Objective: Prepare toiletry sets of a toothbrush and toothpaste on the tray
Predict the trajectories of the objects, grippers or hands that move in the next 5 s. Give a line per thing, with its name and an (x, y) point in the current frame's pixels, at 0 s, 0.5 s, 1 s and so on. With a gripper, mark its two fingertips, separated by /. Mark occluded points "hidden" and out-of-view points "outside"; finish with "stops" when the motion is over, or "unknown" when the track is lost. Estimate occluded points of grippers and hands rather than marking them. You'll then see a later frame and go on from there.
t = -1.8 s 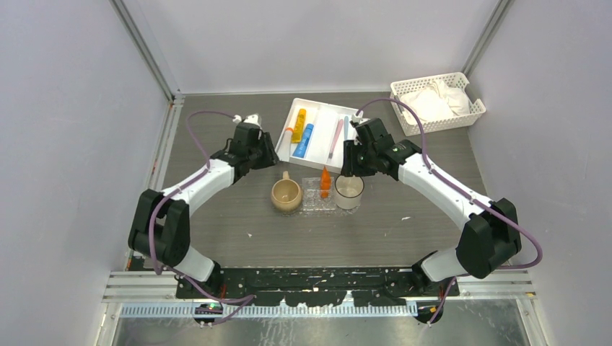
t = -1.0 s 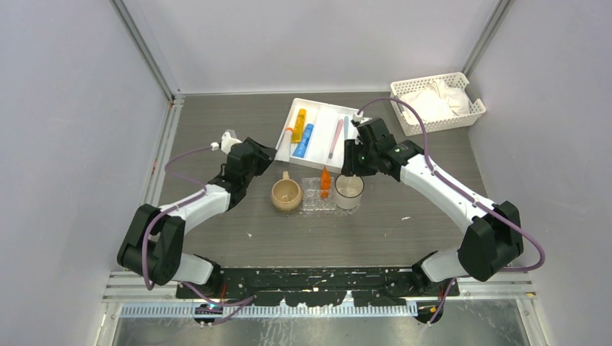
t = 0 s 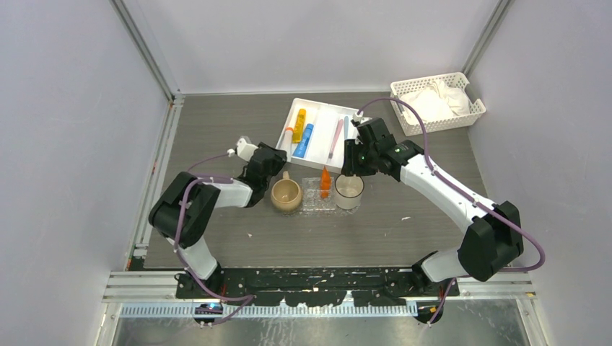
white toothpaste tube: (287, 143) (288, 143) (287, 142) (285, 142) (286, 152) (296, 160) (305, 165) (308, 171) (306, 177) (308, 180) (311, 182)
robot's left gripper: (278, 157)/(283, 151) (281, 154)/(283, 152) (283, 139)/(284, 139) (280, 117)/(281, 117) (281, 147)/(282, 147) (296, 156)/(298, 156) (304, 160)/(305, 160) (309, 165)/(310, 166) (305, 171)/(306, 172) (307, 171)/(309, 172) (311, 173)/(312, 173)
robot's right gripper: (343, 172)/(353, 171) (343, 171)/(353, 171) (343, 173)/(353, 172) (347, 169)/(357, 168) (357, 167)/(369, 167) (359, 176)/(371, 176) (358, 180)/(369, 179) stops

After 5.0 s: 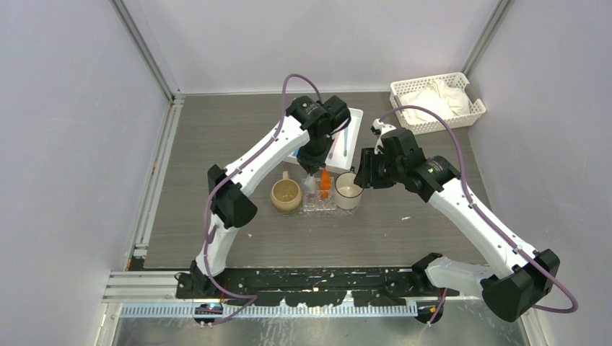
light blue toothbrush: (345, 136) (345, 136) (345, 136) (345, 136) (345, 136) (346, 136) (352, 134) (359, 131) (370, 115) (374, 185) (360, 197)
robot's left gripper: (310, 173)/(312, 173) (304, 176)/(308, 177) (309, 160)/(313, 161) (277, 136)/(289, 136) (280, 143)/(290, 143) (283, 146)/(292, 146) (284, 148)/(292, 148) (283, 152)/(290, 152) (277, 157)/(284, 156) (272, 167)/(280, 166) (274, 169)/(282, 169)
robot's right gripper: (355, 181)/(367, 180) (355, 182)/(367, 181) (356, 183)/(367, 182) (340, 143)/(359, 143) (333, 130)/(344, 132) (345, 134)/(354, 136) (354, 137)/(357, 137) (359, 129)/(360, 129) (369, 109)/(371, 109) (375, 187)/(378, 187) (358, 197)/(360, 197)

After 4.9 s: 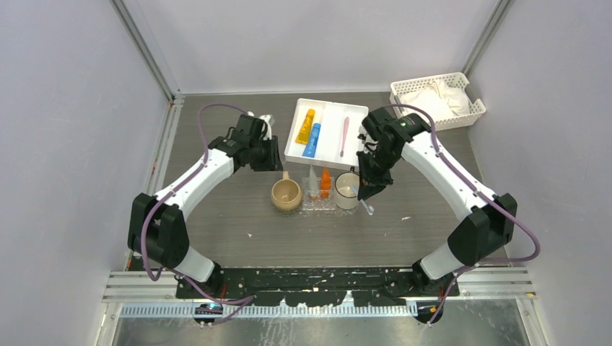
blue toothpaste tube: (312, 141) (312, 141) (312, 141) (312, 141) (313, 141) (315, 142) (323, 145) stops
light blue toothbrush: (361, 198) (351, 192) stops
robot's left gripper: (274, 169)/(282, 168) (274, 169)/(282, 169) (273, 166)/(281, 166) (268, 164)/(277, 164) (271, 159)/(279, 158) (278, 146)/(286, 145) (280, 148)/(287, 147) (278, 149)/(285, 148) (259, 153)/(285, 151) (255, 154)/(281, 153) (255, 155)/(281, 154)
robot's right gripper: (360, 198)/(362, 198) (345, 195)/(355, 196) (332, 131)/(346, 134) (307, 140)/(318, 143) (311, 141)/(320, 142) (317, 148)/(323, 148) (329, 153)/(340, 152) (312, 129)/(323, 129) (300, 135)/(314, 135) (303, 129)/(315, 130) (307, 127)/(317, 129)

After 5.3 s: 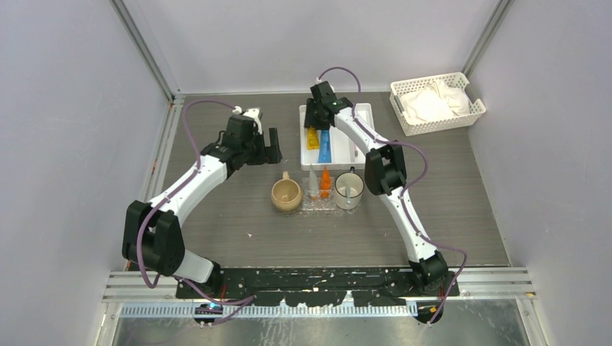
yellow toothpaste tube: (313, 132) (313, 132) (324, 116) (332, 85) (321, 102) (308, 109) (301, 117) (299, 117) (298, 117) (291, 115) (286, 120)
robot's left gripper: (255, 157)/(280, 156) (254, 159)/(280, 158) (255, 164)/(281, 161) (249, 145)/(272, 143) (267, 132)/(287, 138) (272, 136)/(293, 143) (273, 133)/(292, 137) (276, 133)/(292, 135) (285, 132)/(290, 133) (284, 127)/(286, 127) (277, 116)/(278, 116)
robot's right gripper: (306, 127)/(316, 129) (311, 128)/(316, 128) (320, 116)/(324, 118) (335, 66)/(337, 69) (320, 100)/(322, 104) (312, 100)/(313, 104) (305, 113)/(307, 116) (302, 111)/(304, 115) (301, 114)/(303, 117) (299, 111)/(302, 118) (317, 112)/(337, 126)

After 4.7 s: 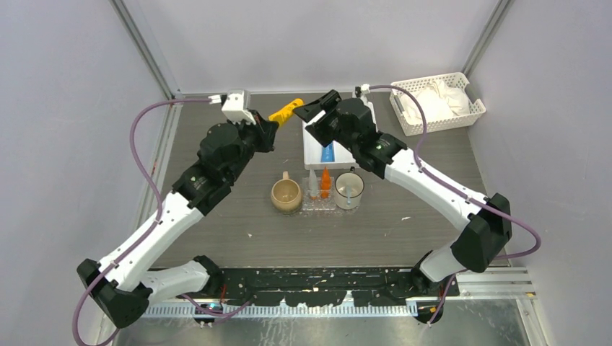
yellow toothpaste tube: (285, 112) (287, 127) (280, 169) (302, 188) (321, 190) (323, 191) stops
robot's left gripper: (275, 122)/(277, 122) (282, 127)/(283, 127) (272, 168)/(273, 169) (300, 180)/(302, 181) (320, 177)/(321, 178) (321, 182)/(322, 182) (328, 183)/(329, 183) (329, 186)/(330, 187) (329, 187)/(330, 188) stops
robot's right gripper: (296, 110)/(307, 126) (345, 107)/(370, 117) (359, 139)/(388, 143) (363, 146)/(392, 150) (373, 152)/(401, 157) (371, 157)/(399, 162) (371, 158)/(398, 163) (371, 161)/(397, 166) stops

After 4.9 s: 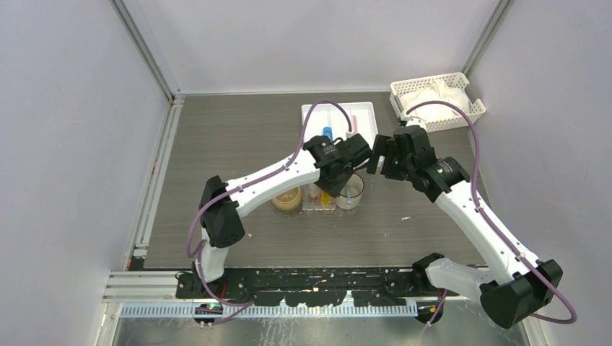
blue toothpaste tube: (327, 144) hidden (327, 144) (327, 144) (327, 144) (327, 144) (327, 144) (327, 144) (332, 144) (327, 144) (341, 119)
robot's left gripper: (325, 188)/(331, 193) (321, 152)/(331, 158) (269, 183)/(284, 189) (272, 178)/(287, 184) (272, 178)/(287, 183) (267, 177)/(283, 182) (261, 177)/(277, 182) (262, 178)/(277, 183) (256, 177)/(286, 187) (255, 176)/(287, 187) (253, 172)/(285, 182)
robot's right gripper: (369, 164)/(395, 169) (357, 150)/(381, 154) (316, 132)/(334, 135) (318, 134)/(335, 136) (319, 138)/(336, 138) (310, 129)/(327, 128) (311, 134)/(327, 133) (316, 132)/(332, 132) (312, 134)/(335, 133) (323, 135)/(329, 135) (337, 109)/(343, 113)

